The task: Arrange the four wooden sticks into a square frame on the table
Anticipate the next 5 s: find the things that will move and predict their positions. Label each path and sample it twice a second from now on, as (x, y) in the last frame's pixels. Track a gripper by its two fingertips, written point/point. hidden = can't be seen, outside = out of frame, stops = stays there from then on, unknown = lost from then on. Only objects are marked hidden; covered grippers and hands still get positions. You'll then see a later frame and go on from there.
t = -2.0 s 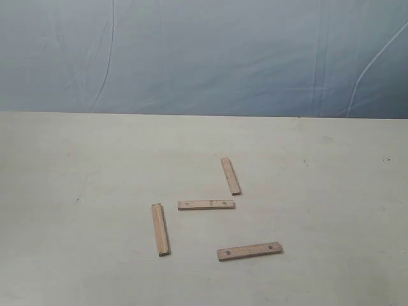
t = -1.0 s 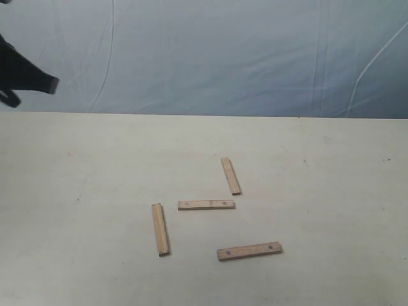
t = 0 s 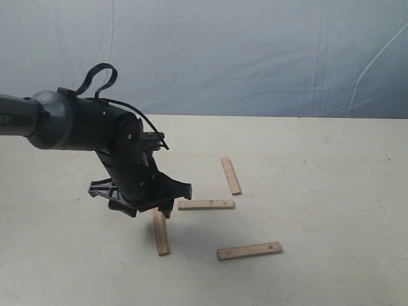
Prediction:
plain wooden stick: (161, 229) (161, 228) (167, 221) (191, 220) (189, 227) (189, 223) (173, 211) (147, 198) (142, 202) stops
pale wooden stick with two dots: (206, 205) (206, 205) (206, 205) (206, 205) (206, 205) (207, 200) (193, 192) (168, 182) (164, 186) stops
left gripper: (132, 215)/(168, 217) (143, 222)/(173, 221) (161, 215)/(176, 214) (184, 214)/(199, 212) (182, 221)/(197, 219) (182, 217)/(197, 215) (167, 205)/(181, 204) (141, 193)/(155, 192) (130, 188)/(158, 185) (159, 163)/(166, 163) (218, 174)/(243, 174)

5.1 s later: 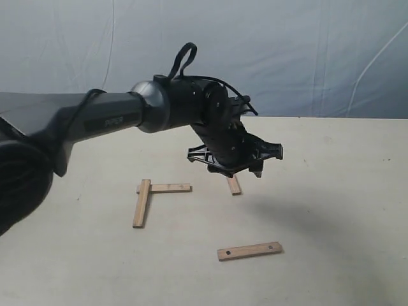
plain wooden stick: (231, 176) (231, 176) (232, 176) (224, 182) (204, 197) (188, 195) (184, 195) (186, 201) stops
left gripper: (229, 177)/(259, 177) (215, 175)/(246, 173) (220, 178)/(242, 176) (218, 182)/(230, 181) (197, 197)/(211, 197) (182, 194)/(195, 194) (178, 196)/(191, 195) (180, 195)/(193, 193) (110, 166)/(118, 162) (25, 136)/(27, 131) outside

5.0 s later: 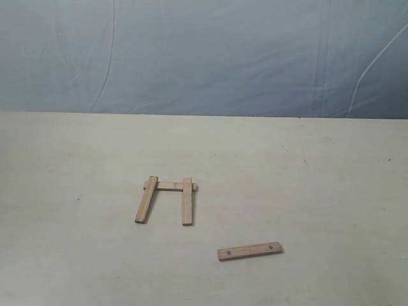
plain wooden stick: (146, 200) (146, 200) (146, 200) (146, 200) (146, 200) (146, 200) (146, 200) (151, 198) (178, 192) (208, 193) (237, 215)
pale wooden stick with two dots: (170, 187) (170, 187) (170, 187) (170, 187) (170, 187) (170, 187) (170, 187) (175, 185) (198, 176) (225, 175) (253, 197)
plain wooden stick: (187, 201) (187, 201) (187, 201) (187, 201) (187, 201) (187, 201) (187, 201) (193, 199) (223, 188) (255, 184) (284, 208)
right gripper: outside outside outside outside (272, 122)/(278, 124) (219, 174)/(245, 171) (196, 186)/(223, 182) (184, 194)/(209, 190) (214, 186)/(233, 181) (246, 186)/(261, 180) (276, 209)/(290, 204)

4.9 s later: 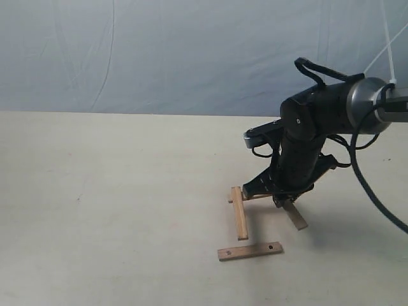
plain wooden stick: (240, 213) (225, 226) (224, 227) (223, 233) (224, 236) (223, 236) (220, 235) (216, 234) (218, 236) (219, 235) (208, 221)
pale wooden stick with two dots: (256, 194) (242, 208) (241, 210) (241, 216) (241, 219) (239, 217) (236, 216) (232, 216) (232, 218) (232, 216) (222, 203)
plain wooden stick: (288, 206) (272, 218) (271, 221) (273, 228) (273, 233) (270, 231) (267, 230) (263, 230) (261, 231) (258, 229) (249, 219)
wooden stick with two dark dots: (250, 251) (250, 251) (250, 251) (249, 255) (249, 258) (248, 257) (245, 256) (240, 256) (241, 255) (244, 251) (229, 238)
left gripper: outside outside outside outside outside outside outside (155, 229)/(158, 220) (200, 244)/(207, 231) (201, 237)/(210, 224) (159, 215)/(168, 201)
right gripper: (279, 207)/(293, 201) (263, 219)/(277, 214) (263, 221)/(277, 216) (265, 230)/(278, 224) (265, 235)/(279, 228) (263, 232)/(276, 226) (260, 232)/(273, 226) (255, 232)/(269, 226) (253, 232)/(267, 227) (250, 229)/(264, 224) (240, 218)/(256, 215)

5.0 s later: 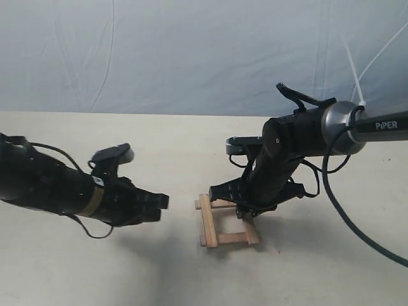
plain wooden stick: (208, 221) (194, 216) (193, 220) stops
pale wooden stick with two dots: (222, 203) (210, 200) (210, 204) stops
plain wooden stick: (249, 219) (233, 216) stops
wooden stick with two dark dots: (229, 238) (214, 235) (215, 238) stops
left gripper: (159, 215)/(168, 201) (119, 198)/(120, 194) outside outside outside outside outside outside outside outside outside
right gripper: (240, 218)/(256, 215) (225, 213)/(241, 211) (223, 207)/(246, 205) (234, 193)/(245, 192) outside outside outside outside outside outside outside

